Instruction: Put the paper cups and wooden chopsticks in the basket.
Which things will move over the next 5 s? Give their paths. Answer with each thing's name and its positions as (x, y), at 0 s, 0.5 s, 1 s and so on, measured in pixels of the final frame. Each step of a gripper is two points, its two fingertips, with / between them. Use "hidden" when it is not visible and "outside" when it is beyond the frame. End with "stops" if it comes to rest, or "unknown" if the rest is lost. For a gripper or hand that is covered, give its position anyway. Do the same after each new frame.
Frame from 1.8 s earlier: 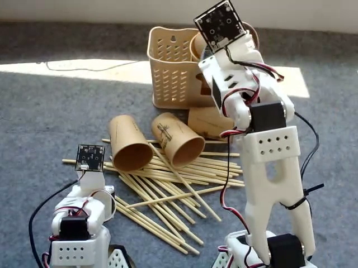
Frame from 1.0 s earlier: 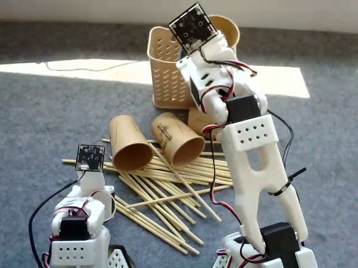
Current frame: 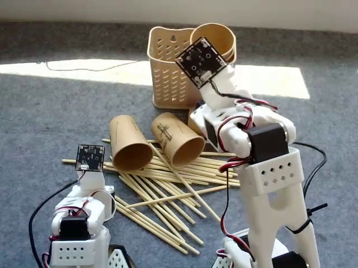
brown paper cup with bamboo print: (178, 140) (177, 140) (176, 141) (172, 139) (170, 138) (173, 133) (179, 108) (186, 76) (203, 58) (216, 47) (213, 97)
brown paper cup with lettering: (130, 144) (130, 144) (130, 144) (130, 144) (125, 145) (99, 148) (64, 150) (32, 146) (26, 145) stops
right gripper: (199, 103)/(222, 93) (192, 123)/(213, 112) (185, 144)/(204, 132) (181, 150)/(196, 140) (183, 143)/(188, 139) (191, 137)/(195, 134) (205, 114)/(210, 111) (215, 88)/(221, 85) (228, 68)/(234, 65) (239, 49)/(244, 47) (238, 41)/(249, 39)

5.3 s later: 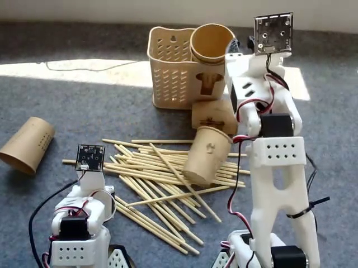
brown paper cup with bamboo print: (207, 156) (250, 176) (292, 196) (319, 209) (322, 213) (324, 216) stops
left gripper: (93, 183)/(98, 183) (93, 183)/(98, 183) (93, 183)/(98, 183) (92, 182)/(98, 182) (90, 178)/(96, 178) (79, 175)/(85, 175) (34, 174)/(39, 174) (9, 178)/(15, 179) (4, 178)/(14, 180) (4, 170)/(17, 175) (4, 157)/(21, 165)
right gripper: (234, 39)/(251, 38) (241, 77)/(259, 76) (248, 115)/(266, 114) (250, 145)/(269, 145) (246, 165)/(264, 164) (240, 182)/(259, 179) (235, 183)/(253, 180) (229, 187)/(247, 183) stops

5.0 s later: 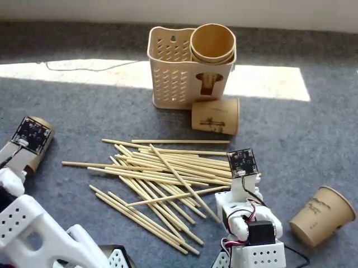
brown paper cup with lettering: (27, 146) (27, 146) (30, 144) (36, 143) (49, 151) (60, 162) (57, 146) (82, 115) (124, 95) (153, 97) (168, 101)
left gripper: (4, 157)/(21, 165) (1, 152)/(18, 162) (8, 150)/(27, 160) (17, 150)/(34, 159) (29, 156)/(34, 158) (40, 155)/(44, 157) (36, 139)/(40, 140) (59, 116)/(64, 118) (95, 106)/(100, 109) (119, 108)/(124, 111) (131, 109)/(135, 113)

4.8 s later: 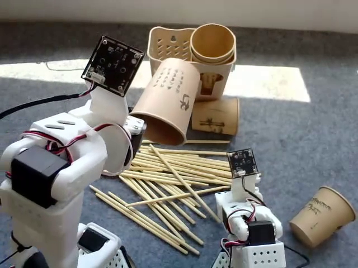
brown paper cup with lettering: (167, 103) (168, 98) (168, 98) (170, 98) (174, 92) (186, 80) (201, 52) (208, 57) (208, 48) (208, 39) (205, 31)
left gripper: (130, 111)/(135, 115) (131, 107)/(136, 111) (131, 107)/(136, 111) (135, 105)/(139, 109) (139, 98)/(144, 102) (157, 83)/(161, 87) (172, 59)/(177, 63) (182, 59)/(186, 62) (183, 48)/(188, 51) (184, 38)/(189, 41) (165, 26)/(181, 28)

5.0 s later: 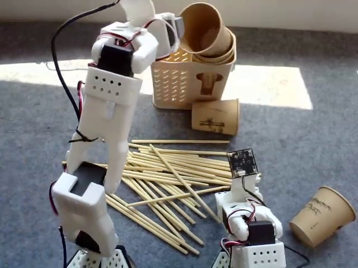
brown paper cup with lettering: (205, 31) (204, 31) (213, 34) (213, 45) stops
left gripper: (165, 26)/(181, 28) (174, 35)/(191, 39) (189, 38)/(207, 44) (188, 41)/(206, 45) (154, 52)/(174, 55) (117, 68)/(138, 70) (103, 96)/(122, 99) (104, 119)/(119, 120) (96, 133)/(109, 134) (101, 139)/(116, 141) (116, 151)/(136, 156)

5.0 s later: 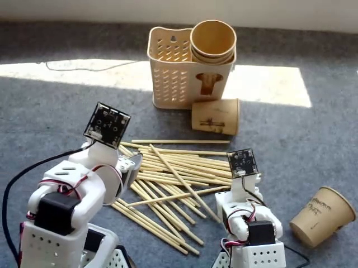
left gripper: (116, 151)/(136, 156) (143, 149)/(161, 158) (153, 149)/(171, 160) (153, 149)/(171, 160) (154, 148)/(172, 159) (152, 152)/(169, 164) (151, 155)/(168, 166) (151, 155)/(168, 166) (151, 155)/(168, 166) (152, 152)/(170, 164) (156, 146)/(173, 158)

